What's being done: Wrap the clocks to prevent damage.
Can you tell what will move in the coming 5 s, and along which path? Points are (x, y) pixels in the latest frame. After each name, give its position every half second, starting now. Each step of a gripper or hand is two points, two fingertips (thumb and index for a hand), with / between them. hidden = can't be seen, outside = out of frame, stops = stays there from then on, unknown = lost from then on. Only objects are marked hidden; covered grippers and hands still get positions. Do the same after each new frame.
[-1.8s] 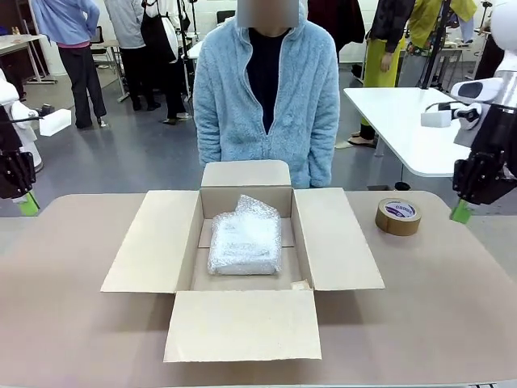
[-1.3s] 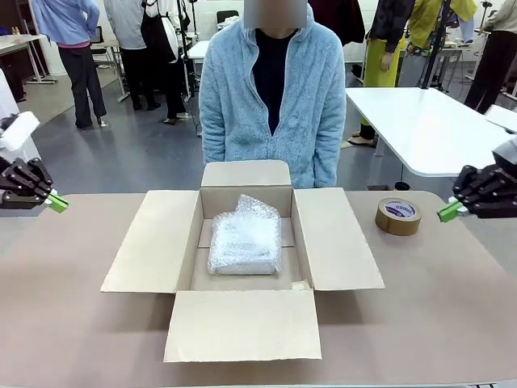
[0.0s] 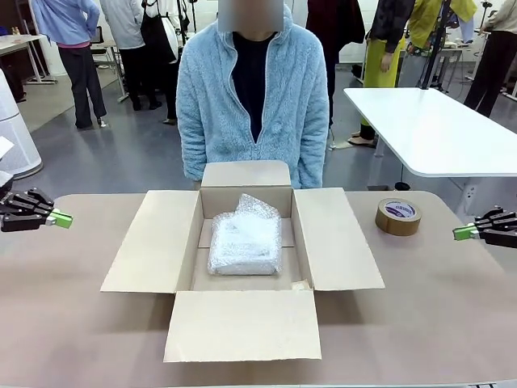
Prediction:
hand on the left: outside outside outside outside outside (210, 187)/(203, 203) (193, 253)/(176, 278) (198, 238)/(193, 263) (202, 238)/(198, 253) (205, 207)/(201, 221) (205, 170)/(203, 178)
hand on the right: outside outside (274, 160)/(281, 173) (268, 167)/(276, 179) (260, 182)/(268, 197) (256, 191)/(264, 208) (257, 193)/(266, 211) (256, 195)/(265, 211) (259, 211)/(279, 225) (263, 222)/(292, 243) (265, 224)/(295, 248)

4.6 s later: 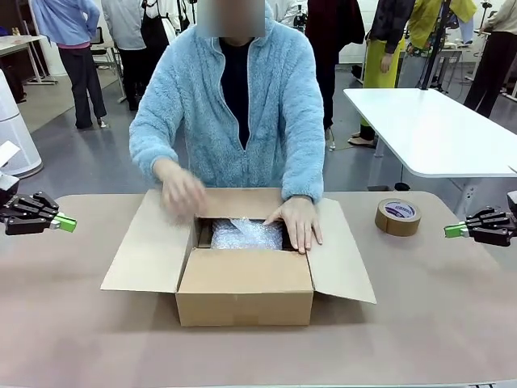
cardboard box: (244, 257) (244, 257) (244, 257) (244, 257) (244, 257) (243, 254) (250, 255) (258, 256) (260, 255) stops
hand on the left: (205, 198)/(201, 213) (206, 175)/(203, 183) (200, 190)/(198, 200) (193, 191)/(192, 201) (193, 192)/(192, 202) (200, 190)/(200, 201) (204, 190)/(203, 200) (205, 190)/(204, 200) (205, 189)/(204, 200) (203, 189)/(202, 200) (201, 191)/(200, 201)
hand on the right: (264, 224)/(295, 247) (266, 225)/(295, 248) (267, 228)/(295, 248) (267, 229)/(294, 248) (267, 230)/(295, 249) (269, 230)/(295, 250) (271, 230)/(295, 250) (272, 231)/(295, 250) (272, 225)/(293, 245) (270, 210)/(290, 230) (268, 193)/(285, 208)
robot's left gripper: (74, 228)/(74, 227) (74, 228)/(74, 227) (84, 236)/(84, 235) (118, 249)/(119, 248) (136, 247)/(137, 247) (151, 230)/(152, 229) (177, 224)/(178, 224) (212, 240)/(212, 240) (214, 235)/(214, 234) (210, 215)/(210, 214) (208, 218)/(208, 217)

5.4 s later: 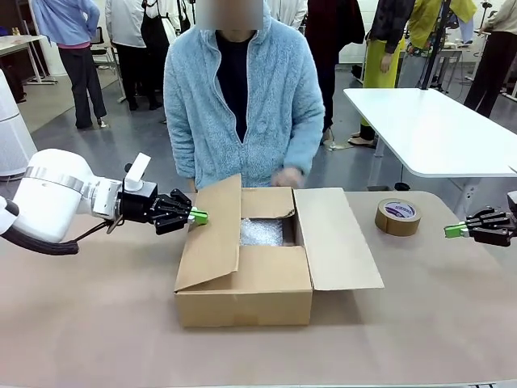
cardboard box: (262, 253) (262, 255) (262, 255) (262, 255) (262, 255) (262, 255) (262, 255) (262, 255) (258, 256) (252, 257) (246, 258)
brown tape roll: (398, 217) (398, 217) (398, 217) (398, 217) (398, 217) (398, 217) (398, 217) (393, 214) (366, 201) (324, 181) (282, 161)
hand on the left: (198, 193)/(196, 203) (192, 194)/(190, 204) (188, 195)/(187, 205) (188, 195)/(187, 205) (197, 194)/(196, 203) (203, 192)/(202, 202) (205, 190)/(204, 201) (206, 189)/(205, 200) (216, 179)/(216, 190) (233, 162)/(233, 175) (250, 146)/(250, 159)
hand on the right: (273, 181)/(281, 190) outside outside outside outside (338, 181)/(347, 188) (356, 187)/(372, 188) (369, 202)/(386, 201) (353, 196)/(365, 196) (318, 174)/(325, 177) (284, 151)/(285, 158)
robot's right gripper: (446, 233)/(446, 233) (446, 233)/(446, 233) (446, 233)/(446, 233) (446, 233)/(446, 233) (446, 233)/(446, 233) (405, 225)/(405, 225) (375, 228)/(375, 229) (367, 241)/(367, 242) (343, 249)/(343, 249) (337, 208)/(337, 208) (299, 225)/(299, 225)

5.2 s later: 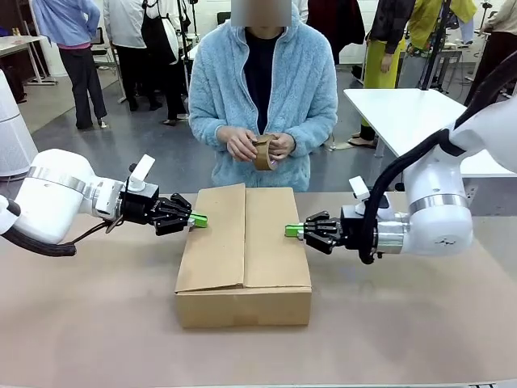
brown tape roll: (265, 153) (266, 151) (256, 155) (250, 164) (244, 174) (243, 184) (241, 195) (241, 200) (240, 196) (240, 192) (239, 167)
hand on the left: (257, 140)/(257, 153) (260, 138)/(260, 149) (249, 147)/(251, 157) (241, 174)/(242, 189) (234, 205)/(235, 222) (236, 248)/(235, 261) (239, 291)/(236, 299) (244, 304)/(238, 315) (257, 293)/(244, 312) (271, 281)/(250, 310) (271, 281)/(250, 310)
hand on the right: (270, 142)/(269, 150) (271, 141)/(270, 149) (262, 143)/(262, 150) (250, 147)/(257, 158) (240, 152)/(253, 166) (240, 163)/(252, 175) (239, 175)/(251, 185) (239, 179)/(251, 188) (238, 174)/(250, 186) (237, 170)/(249, 183) (238, 146)/(248, 158)

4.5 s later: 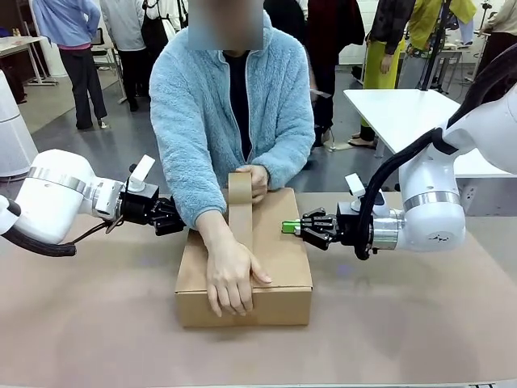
brown tape roll: (240, 192) (239, 167) (243, 163) (244, 176) (245, 187) (245, 188) (246, 188) (288, 186) (350, 192) (380, 217) (380, 217)
hand on the left: (271, 281)/(250, 310) (271, 281)/(250, 310) (271, 280)/(250, 310) (270, 280)/(250, 311) (270, 271)/(252, 303) (271, 229)/(260, 255) (262, 184)/(264, 202) (257, 187)/(260, 198) (255, 191)/(248, 198) (226, 185)/(221, 193) (213, 187)/(210, 197)
hand on the right: (237, 170)/(249, 183) (238, 146)/(248, 158) (238, 144)/(250, 154) (241, 161)/(252, 170) (243, 175)/(253, 183) (243, 176)/(253, 184) (243, 174)/(253, 183) (282, 177)/(294, 184) (336, 189)/(352, 190) (353, 201)/(367, 203) (312, 189)/(317, 195)

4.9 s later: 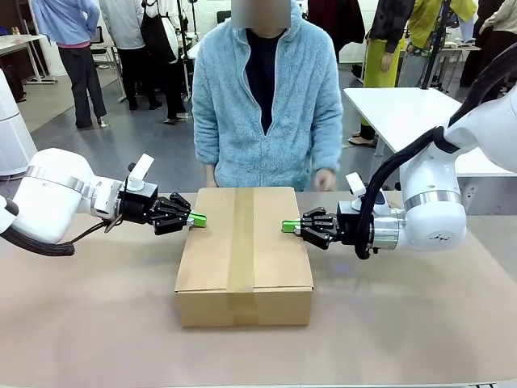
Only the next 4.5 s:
cardboard box: (244, 258) (244, 258) (244, 258) (244, 258) (244, 258) (243, 250) (241, 230) (261, 199) (301, 162) (358, 127)
hand on the left: (217, 187)/(213, 196) (202, 188)/(201, 199) (198, 190)/(196, 201) (198, 187)/(195, 200) (200, 179)/(191, 196) (190, 186)/(190, 212) (197, 165)/(192, 185) (214, 142)/(208, 160) (245, 119)/(243, 136) (304, 103)/(314, 115)
hand on the right: (318, 188)/(325, 193) (298, 191)/(302, 199) (296, 192)/(301, 200) (296, 187)/(303, 199) (293, 175)/(307, 194) (294, 181)/(304, 214) (286, 163)/(299, 185) (292, 141)/(306, 160) (308, 118)/(323, 134) (329, 95)/(345, 103)
robot's left gripper: (206, 223)/(206, 222) (184, 218)/(185, 217) (112, 191)/(113, 191) (87, 195)/(87, 194) (90, 194)/(90, 194) (90, 194)/(91, 193) (85, 194)/(86, 191) (76, 201)/(84, 185) (72, 210)/(87, 182) (67, 215)/(84, 185)
robot's right gripper: (282, 226)/(282, 227) (302, 225)/(302, 226) (363, 188)/(363, 189) (376, 183)/(375, 183) (378, 179)/(378, 180) (378, 179)/(378, 179) (381, 173)/(380, 183) (382, 174)/(382, 195) (383, 175)/(386, 206) (384, 175)/(386, 205)

